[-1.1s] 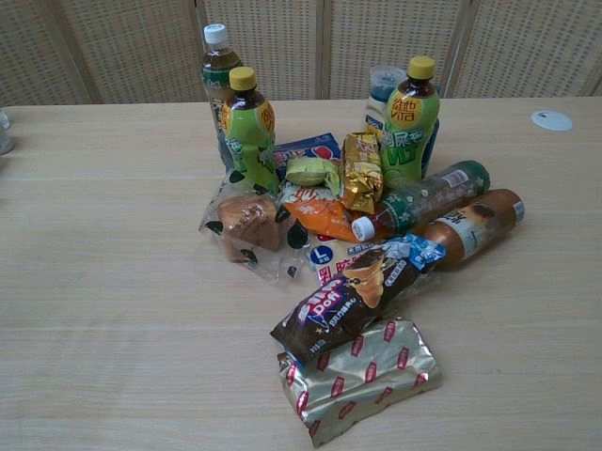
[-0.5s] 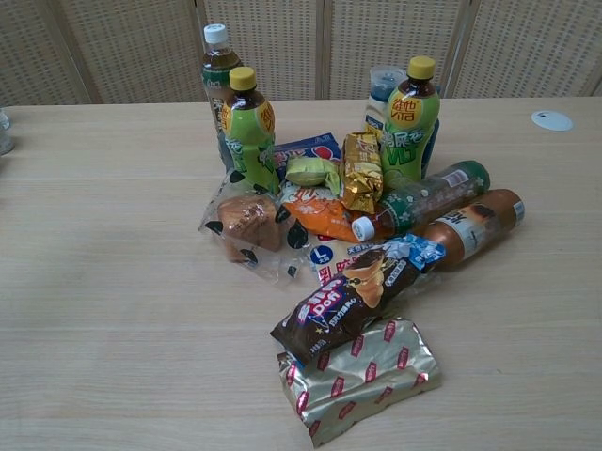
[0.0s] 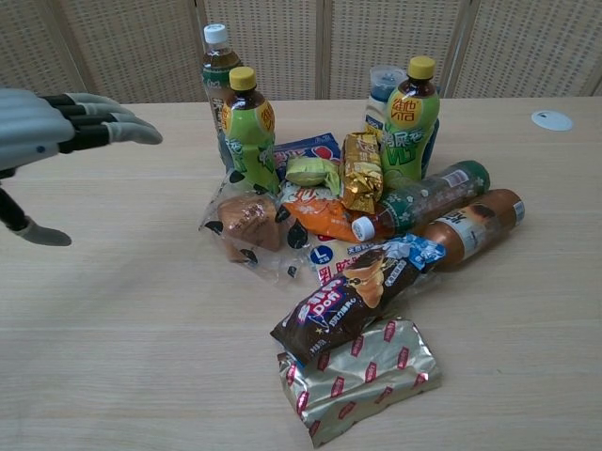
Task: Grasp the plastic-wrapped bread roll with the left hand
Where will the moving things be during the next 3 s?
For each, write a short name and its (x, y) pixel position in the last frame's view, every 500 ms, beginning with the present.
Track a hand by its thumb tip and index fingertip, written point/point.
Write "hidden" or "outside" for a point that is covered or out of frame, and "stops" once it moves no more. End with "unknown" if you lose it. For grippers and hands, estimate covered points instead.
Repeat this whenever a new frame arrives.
plastic-wrapped bread roll: (252, 225) (252, 225) (252, 225) (250, 240) (238, 226) (227, 145) (220, 43)
left robot hand: (69, 241)/(160, 139) (143, 256)/(233, 179) (181, 262)/(262, 190) (198, 256)/(255, 206) (196, 234)/(205, 200) outside outside

